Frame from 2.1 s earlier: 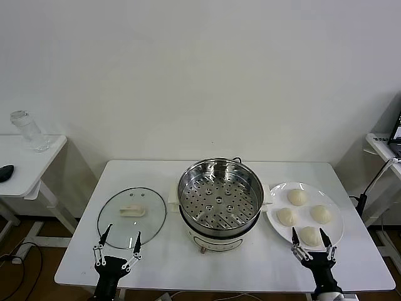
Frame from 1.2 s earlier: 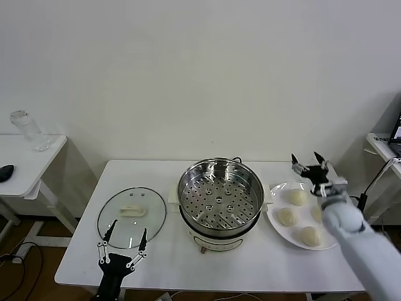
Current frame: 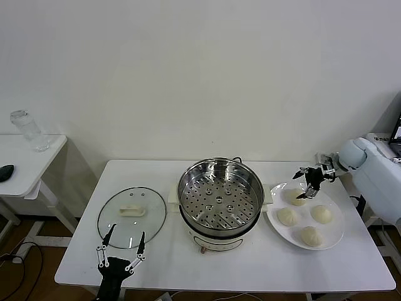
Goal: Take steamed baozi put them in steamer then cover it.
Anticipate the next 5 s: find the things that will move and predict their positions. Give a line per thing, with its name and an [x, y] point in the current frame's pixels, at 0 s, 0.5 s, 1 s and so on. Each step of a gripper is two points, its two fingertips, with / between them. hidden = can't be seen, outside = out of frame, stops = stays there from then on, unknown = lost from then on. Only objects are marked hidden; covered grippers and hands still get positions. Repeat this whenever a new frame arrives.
white baozi: [298, 197] [298, 197] [298, 197] [297, 196] [292, 179] [252, 154] [224, 168] [218, 179] stops
robot's left gripper: [114, 226]/[144, 234] [114, 228]/[144, 236] [113, 228]/[143, 236] [111, 227]/[142, 235] [110, 226]/[141, 234] [110, 226]/[140, 233] [109, 225]/[140, 232] [107, 225]/[138, 232] [105, 224]/[137, 231] [108, 222]/[139, 229] [107, 221]/[138, 227]
robot's right gripper: [299, 182]/[302, 202] [299, 184]/[304, 204] [299, 187]/[303, 206] [298, 191]/[301, 205] [287, 170]/[294, 184] [237, 148]/[251, 158] [214, 173]/[231, 177] [212, 182]/[229, 184] [215, 178]/[238, 183] [264, 163]/[283, 181] [288, 192]/[300, 213]

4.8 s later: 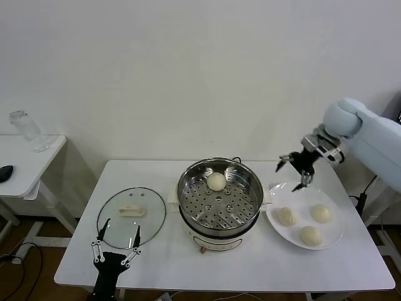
white baozi: [287, 216] [287, 216] [287, 216] [287, 216] [274, 194] [261, 172] [221, 181] [203, 195] [200, 198] stops
robot's left gripper: [108, 221]/[139, 228] [106, 220]/[137, 227] [103, 219]/[135, 225] [103, 219]/[135, 225] [106, 213]/[139, 219] [109, 210]/[141, 217] [107, 208]/[139, 214] [104, 208]/[137, 214] [105, 209]/[137, 215] [106, 210]/[139, 216] [109, 212]/[141, 218]
robot's right gripper: [284, 180]/[299, 200] [289, 204]/[298, 225] [288, 208]/[296, 229] [289, 209]/[295, 227] [286, 191]/[292, 207] [251, 164]/[260, 181] [216, 176]/[225, 193] [199, 190]/[207, 206] [194, 193]/[204, 214] [220, 179]/[230, 202] [289, 186]/[301, 210]

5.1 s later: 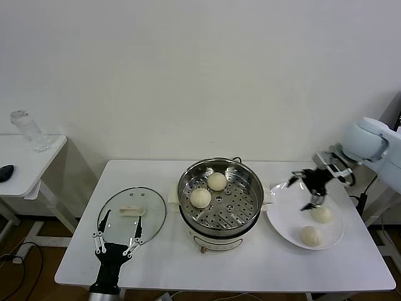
white baozi: [311, 236] [311, 236] [311, 236] [311, 236] [307, 219] [262, 165] [242, 191] [226, 212] [222, 214] [219, 216] [219, 216]
robot's left gripper: [108, 212]/[140, 218] [107, 216]/[139, 222] [106, 217]/[138, 223] [106, 218]/[137, 223] [105, 216]/[137, 221] stops
robot's right gripper: [299, 193]/[312, 216] [318, 215]/[332, 238] [312, 223]/[327, 245] [309, 227]/[323, 246] [302, 205]/[314, 222] [251, 157]/[269, 170] [223, 192]/[244, 195] [219, 213]/[241, 213] [215, 214]/[237, 213] [213, 208]/[239, 208] [256, 168]/[278, 184]

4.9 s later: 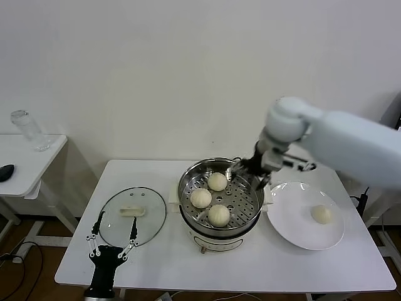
white baozi: [321, 214] [321, 214] [321, 214] [321, 214] [321, 214] [318, 204] [279, 181] [256, 176] [248, 186] [240, 196] [239, 199]
robot's right gripper: [242, 176]/[266, 188] [308, 166]/[322, 188] [325, 193]/[335, 214] [324, 203]/[332, 224] [324, 207]/[329, 223] [321, 198]/[326, 214] [280, 163]/[288, 180] [244, 170]/[254, 186] [236, 183]/[247, 198] [238, 187]/[249, 202] [237, 184]/[252, 204]

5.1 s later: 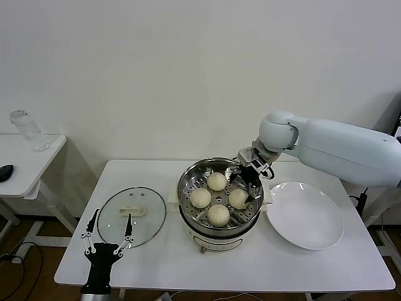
glass lid with cream handle: [132, 218] [132, 218] [132, 218] [132, 218] [132, 218] [132, 218] [132, 218] [132, 218] [132, 218] [127, 214] [113, 206]
robot's left gripper: [97, 211]/[130, 216] [88, 203]/[122, 207] [84, 194]/[118, 201] [93, 200]/[119, 210] [111, 209]/[126, 221] [117, 208]/[127, 221] [121, 202]/[130, 214] [124, 197]/[132, 210] [128, 194]/[135, 207] [129, 197]/[132, 203] [120, 196]/[121, 197]
robot's right gripper: [233, 182]/[248, 203] [205, 127]/[202, 154] [262, 105]/[238, 118] [313, 157]/[286, 158] [332, 186]/[305, 184] [335, 200]/[308, 197] [338, 206]/[310, 202] [338, 207]/[310, 203] [338, 206]/[310, 202] stops

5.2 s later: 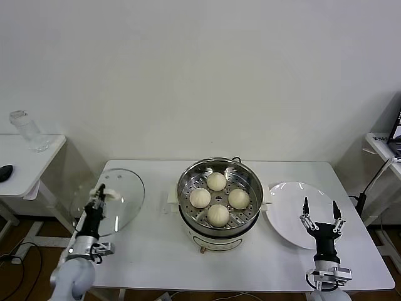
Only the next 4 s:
glass lid with cream handle: [107, 203] [123, 174] [184, 176] [208, 188] [218, 192] stops
robot's left gripper: [106, 186]/[107, 187] [114, 154]/[116, 156] [171, 152]/[173, 154] [204, 163]/[205, 165] [217, 167]/[217, 169] [222, 167]/[222, 170] [223, 169]/[223, 172] [222, 171]/[222, 173] [220, 168]/[219, 176]
robot's right gripper: [337, 204]/[309, 200] [336, 205]/[308, 200] [340, 207]/[311, 202] [341, 209]/[313, 203] [341, 211]/[313, 205] stops

